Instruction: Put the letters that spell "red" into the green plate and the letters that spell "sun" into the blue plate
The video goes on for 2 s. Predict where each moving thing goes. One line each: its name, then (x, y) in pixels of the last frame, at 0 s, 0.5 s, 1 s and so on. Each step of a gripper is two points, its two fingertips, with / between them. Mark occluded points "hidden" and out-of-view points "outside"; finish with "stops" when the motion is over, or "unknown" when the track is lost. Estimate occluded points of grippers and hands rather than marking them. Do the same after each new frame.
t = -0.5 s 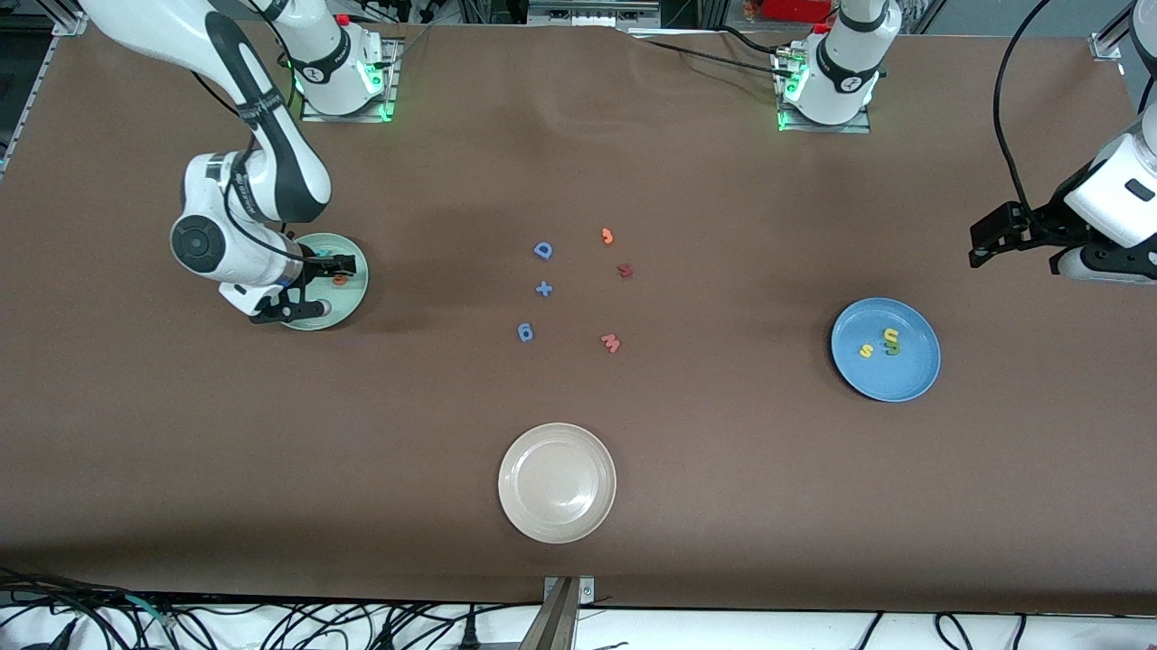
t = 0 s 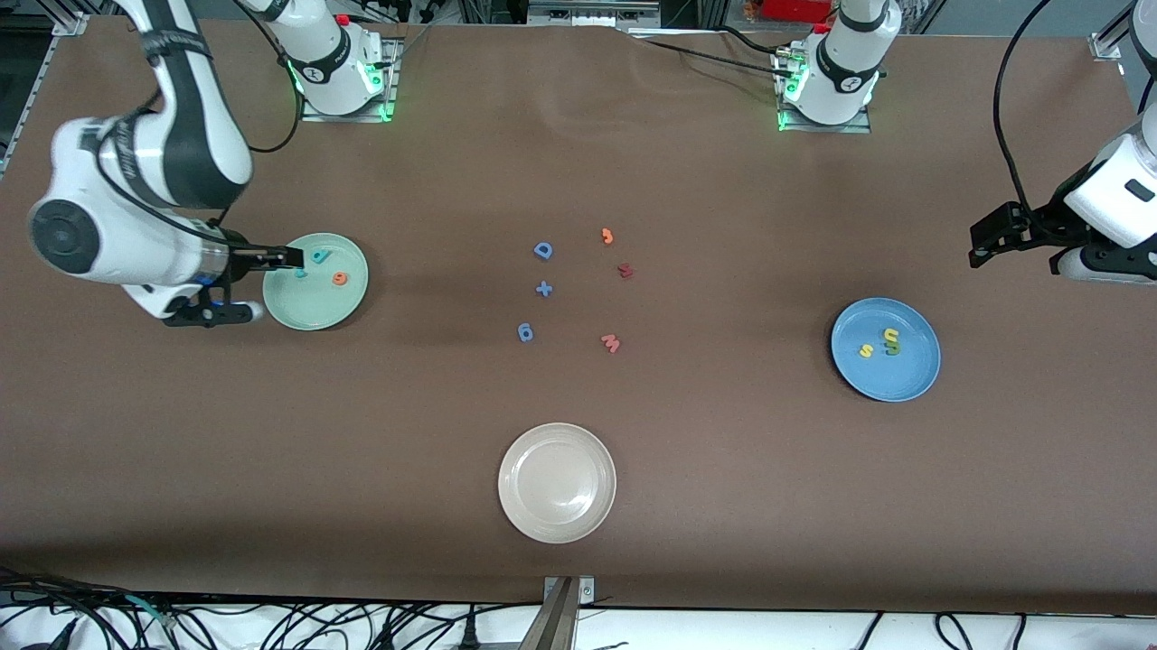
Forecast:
robot's right gripper: (254, 264)/(299, 262) (185, 251)/(240, 249) (153, 243)/(220, 239) (166, 241)/(231, 246) (174, 238)/(240, 242)

